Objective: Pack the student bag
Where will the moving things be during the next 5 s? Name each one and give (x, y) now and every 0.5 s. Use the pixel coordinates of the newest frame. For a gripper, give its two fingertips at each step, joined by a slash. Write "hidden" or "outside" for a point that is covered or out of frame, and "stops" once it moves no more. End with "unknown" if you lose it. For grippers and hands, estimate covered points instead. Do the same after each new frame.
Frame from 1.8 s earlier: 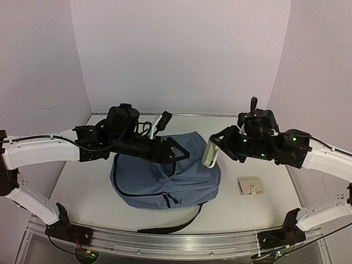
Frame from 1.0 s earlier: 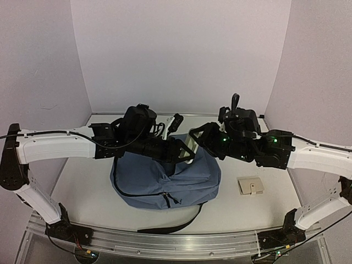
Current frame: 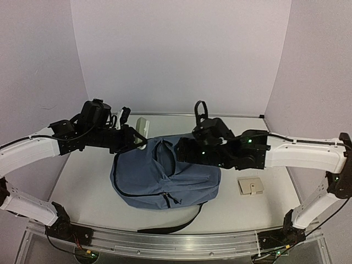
pale green stapler: (141, 133) (143, 145) (147, 152) (159, 157) (167, 158) (167, 158) (167, 158) hidden hidden hidden hidden
robot's left gripper: (141, 145)/(146, 142) (142, 158)/(146, 155) (145, 158)/(149, 156) (160, 169)/(164, 166) (169, 169)/(173, 166) (162, 164)/(174, 158) (159, 166)/(168, 163) (170, 164)/(176, 162) (170, 158)/(181, 156) (170, 159)/(178, 157) (181, 159)/(185, 157)
robot's right gripper: (176, 148)/(197, 152) (170, 161)/(189, 160) (178, 154)/(180, 154) (179, 151)/(179, 151) (177, 153)/(177, 153) (177, 152)/(177, 152) (177, 152)/(177, 152) (180, 151)/(180, 151) (184, 151)/(184, 151) stops

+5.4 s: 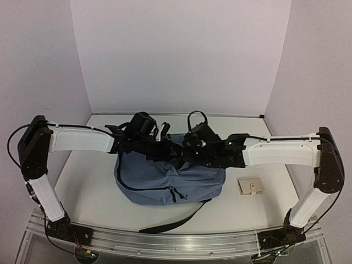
beige wallet: (250, 186) (250, 186) (250, 186) (250, 186) (250, 186) (250, 186) (249, 184) (246, 177) (249, 149) (223, 133) (193, 137)
robot's left gripper: (172, 157)/(179, 155) (147, 149)/(162, 146) (136, 153)/(153, 148) (129, 153)/(147, 146) (126, 155)/(144, 147) (125, 156)/(143, 148) (124, 155)/(142, 147) (123, 154)/(141, 146) (128, 150)/(145, 144) (171, 143)/(182, 141) (178, 143)/(187, 141)
robot's right gripper: (189, 152)/(189, 152) (190, 150)/(197, 154) (210, 128)/(224, 138) (250, 168)/(260, 180) (255, 178)/(261, 190) (256, 182)/(260, 192) (255, 182)/(259, 190) (257, 178)/(257, 178) (257, 143)/(257, 143) (232, 122)/(232, 122) (202, 123)/(202, 123)

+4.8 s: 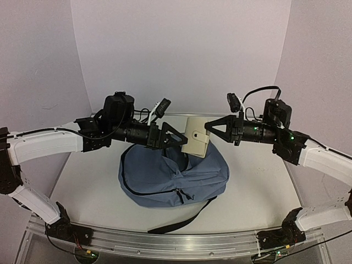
beige wallet: (196, 137) (189, 137) (188, 138) (177, 139) (147, 139) (147, 143) (159, 146) (171, 150) (177, 153) (178, 155) (179, 156)
robot's left gripper: (178, 143)/(187, 141) (180, 143)/(186, 141) (182, 139)/(182, 138) (166, 138)/(167, 137) (143, 141)/(144, 140) (143, 144)/(144, 143) (157, 147)/(158, 146) (171, 152)/(172, 151) (176, 156)/(177, 154) stops
robot's right gripper: (206, 126)/(206, 126) (200, 126)/(200, 126) (199, 126)/(199, 126) (194, 123)/(198, 134) (176, 161)/(191, 159) (188, 156)/(197, 155) (190, 152)/(190, 152) (190, 149)/(190, 149) (193, 146)/(193, 146) stops

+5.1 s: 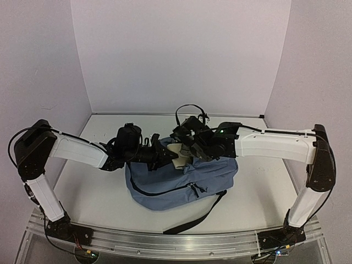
beige wallet: (180, 156) (183, 153) (187, 152) (188, 153) (188, 154) (185, 156) (183, 157) (181, 159) stops
robot's left gripper: (177, 159)/(178, 157) (182, 154)/(183, 152) (187, 152)/(188, 150) (183, 155)/(190, 148) (179, 156)/(186, 151) (181, 156)/(189, 152) (157, 142)/(170, 136) (148, 146)/(162, 138) (141, 144)/(155, 135) (134, 148)/(147, 138) (132, 149)/(145, 138)
robot's right gripper: (193, 144)/(193, 144) (193, 148)/(193, 148) (192, 149)/(192, 149) (193, 149)/(193, 149) (193, 149)/(193, 149) (193, 151)/(193, 151) (190, 162)/(190, 162) (181, 171)/(189, 173) (176, 140)/(189, 143) (171, 140)/(181, 142) (168, 141)/(175, 142)

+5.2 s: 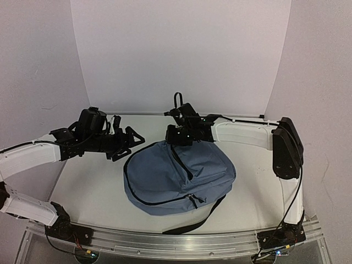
robot's left gripper: (131, 151)/(144, 140) (129, 155)/(145, 146) (140, 144)/(156, 141) (153, 144)/(163, 144) (153, 147)/(161, 147) (160, 147)/(160, 147) stops
robot's right gripper: (167, 138)/(174, 139) (168, 138)/(171, 139) (170, 137)/(170, 137) (172, 134)/(172, 134) (175, 136)/(175, 136) (176, 137)/(176, 137) (179, 140)/(179, 140) (183, 143)/(183, 143) (178, 137)/(185, 139) (174, 136)/(182, 137) (171, 139)/(176, 139)

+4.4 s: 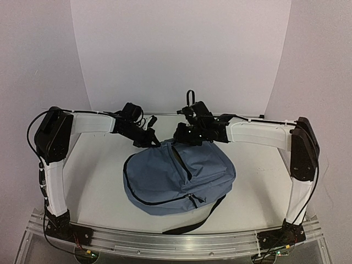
blue backpack: (178, 175) (178, 175) (178, 175) (178, 175) (178, 175) (175, 173) (173, 170) (170, 165) (167, 158) (162, 152) (162, 152)
robot's left gripper: (159, 146)/(159, 146) (159, 146)/(159, 145) (158, 146)/(159, 145) (159, 146)/(159, 146) (158, 145)/(158, 145) (155, 144)/(155, 144) (154, 142)/(154, 141) (154, 138)/(155, 138) (154, 130)/(154, 130) (125, 116)/(140, 110) (76, 126)/(91, 115)
robot's right gripper: (175, 136)/(182, 138) (170, 138)/(177, 139) (176, 140)/(176, 140) (179, 146)/(179, 146) (181, 151)/(181, 151) (185, 160)/(185, 160) (188, 168)/(188, 168) (186, 167)/(186, 167) (177, 164)/(182, 165) (177, 149)/(198, 155) (231, 131)/(249, 139)

